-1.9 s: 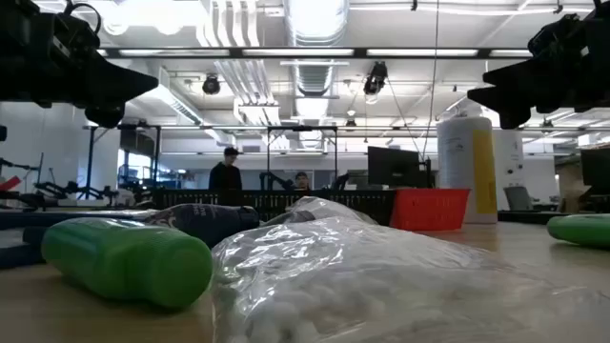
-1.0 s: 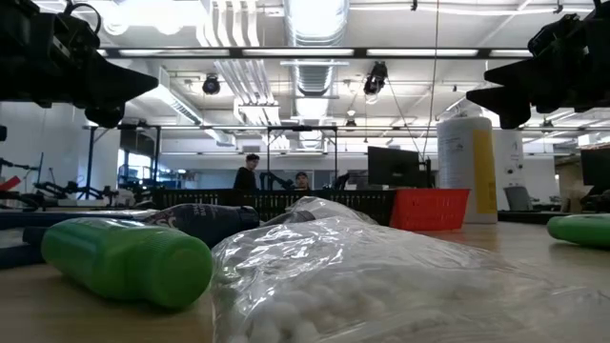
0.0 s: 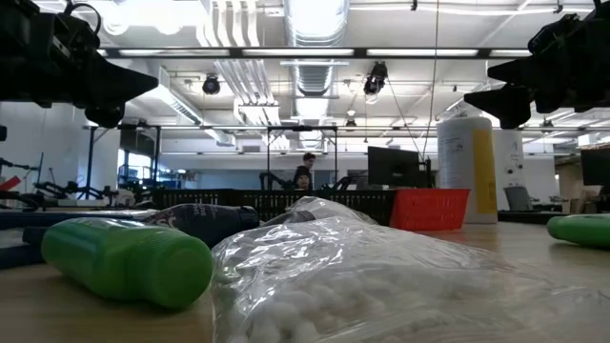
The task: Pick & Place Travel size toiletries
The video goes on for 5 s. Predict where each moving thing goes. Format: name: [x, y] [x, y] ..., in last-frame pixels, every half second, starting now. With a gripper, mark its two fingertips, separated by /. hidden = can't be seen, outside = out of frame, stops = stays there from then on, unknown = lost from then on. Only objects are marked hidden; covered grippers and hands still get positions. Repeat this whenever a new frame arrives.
robot's right gripper: [486, 75]/[463, 101] [480, 75]/[464, 107] [482, 62]/[475, 106] [470, 71]/[468, 108] [489, 117]/[521, 154] [599, 160]/outside [601, 198]/outside [585, 195]/outside [597, 237]/outside [601, 254]/outside outside

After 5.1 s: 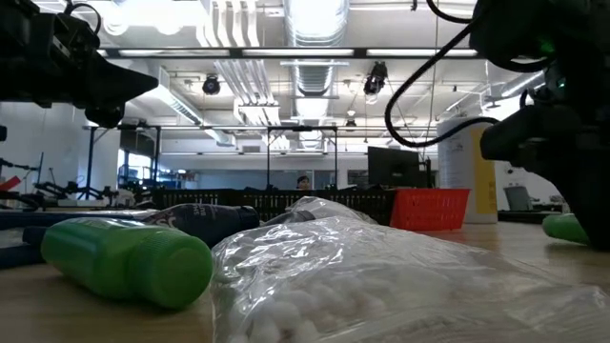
small green bottle: [591, 230] [481, 142] [442, 147] [421, 175] hidden hidden hidden hidden hidden hidden hidden
small green bottle: hidden hidden hidden hidden hidden hidden hidden hidden hidden [509, 129] [453, 123]
robot's right gripper: outside [466, 148]/[482, 153] [402, 151]/[414, 155] [405, 190]/[419, 191] [398, 189]/[424, 191] [462, 140]/[499, 140] outside outside outside [579, 196]/outside [425, 118]/[444, 128]

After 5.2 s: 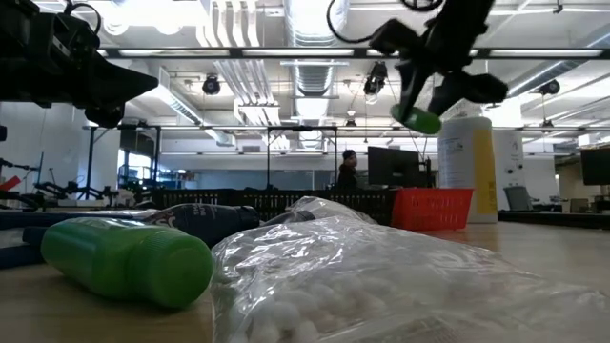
small green bottle: [417, 119] [420, 171] hidden hidden hidden hidden hidden hidden hidden hidden hidden
robot's left gripper: [154, 90]/[154, 90] [154, 91]/[154, 90] [154, 91]/[154, 90] [155, 91]/[154, 90] [155, 92]/[154, 91] [155, 93]/[155, 92] [155, 93]/[154, 92] [150, 81]/[150, 80] [146, 89]/[146, 87] [170, 104]/[174, 92] [162, 103]/[165, 93]
robot's right gripper: [401, 125]/[417, 132] [411, 180]/[428, 181] [412, 180]/[441, 181] [407, 149]/[440, 161] [351, 149]/[398, 179] [348, 201]/[395, 219] [304, 149]/[353, 178] [281, 174]/[346, 206] [278, 112]/[338, 148] [395, 110]/[439, 130] [479, 113]/[504, 128]

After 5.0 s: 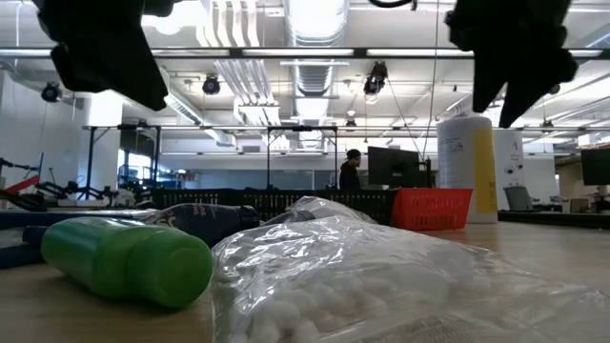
dark blue toothbrush: [72, 218] [72, 218] [72, 218] [76, 220] [81, 222] [123, 147] [202, 105] [200, 178] [197, 185] [198, 184] [198, 191]
robot's left gripper: [162, 103]/[165, 93] [148, 171]/[149, 165] [129, 207]/[123, 212] [132, 237]/[129, 242] [140, 226]/[139, 228] [173, 145]/[173, 143] [208, 105]/[212, 103] [200, 178]/[204, 177] [204, 179]/[209, 178] [203, 178]/[208, 177] [199, 185]/[209, 182]
robot's right gripper: [479, 113]/[504, 128] [489, 123]/[513, 138] [483, 138]/[512, 153] [486, 142]/[513, 156] [488, 146]/[515, 159] [487, 146]/[517, 160] [484, 146]/[515, 159] stops

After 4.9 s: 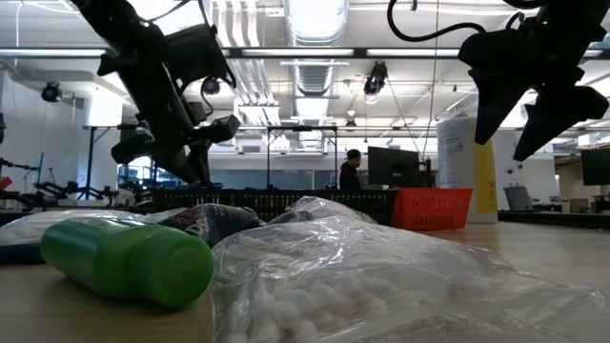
clear plastic bag of white items: [91, 230] [91, 230] [91, 230] [91, 230] [91, 230] [91, 230] [52, 225] [47, 228] stops
robot's left gripper: [200, 183]/[208, 182] [211, 170]/[226, 165] [240, 122]/[252, 107] [159, 81]/[159, 44] [128, 156]/[122, 125] [116, 164]/[124, 158] [62, 234]/[67, 235] [84, 160]/[93, 154] [121, 202]/[129, 190] [113, 221]/[123, 219] [119, 212]/[119, 215]

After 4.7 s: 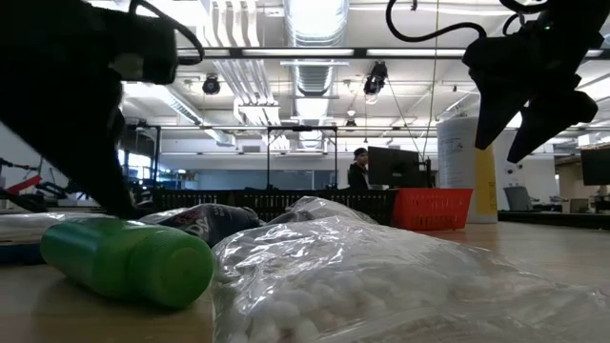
small green bottle: [127, 261] [127, 261] [127, 261] [127, 261] [127, 261] [127, 261] [127, 261] [127, 261] [127, 261] [127, 259] [112, 253]
dark blue toothbrush: [69, 251] [69, 251] [66, 249] [73, 217] [127, 161] [192, 163] hidden hidden hidden hidden hidden
robot's left gripper: [124, 211]/[123, 209] [118, 219]/[123, 221] [103, 246]/[112, 248] [109, 247]/[110, 247] [175, 121]/[178, 120] [206, 174]/[208, 173] [194, 190]/[205, 186] [234, 143]/[244, 134] [150, 128]/[154, 103] [111, 204]/[113, 194] [97, 238]/[115, 239]
robot's right gripper: [480, 149]/[511, 162] [481, 150]/[512, 163] [485, 155]/[515, 166] [487, 158]/[517, 168] [488, 158]/[516, 168] [487, 158]/[518, 169] [486, 158]/[520, 170] [487, 158]/[523, 171] [490, 160]/[520, 170] [483, 160]/[512, 169] [478, 164]/[493, 164]

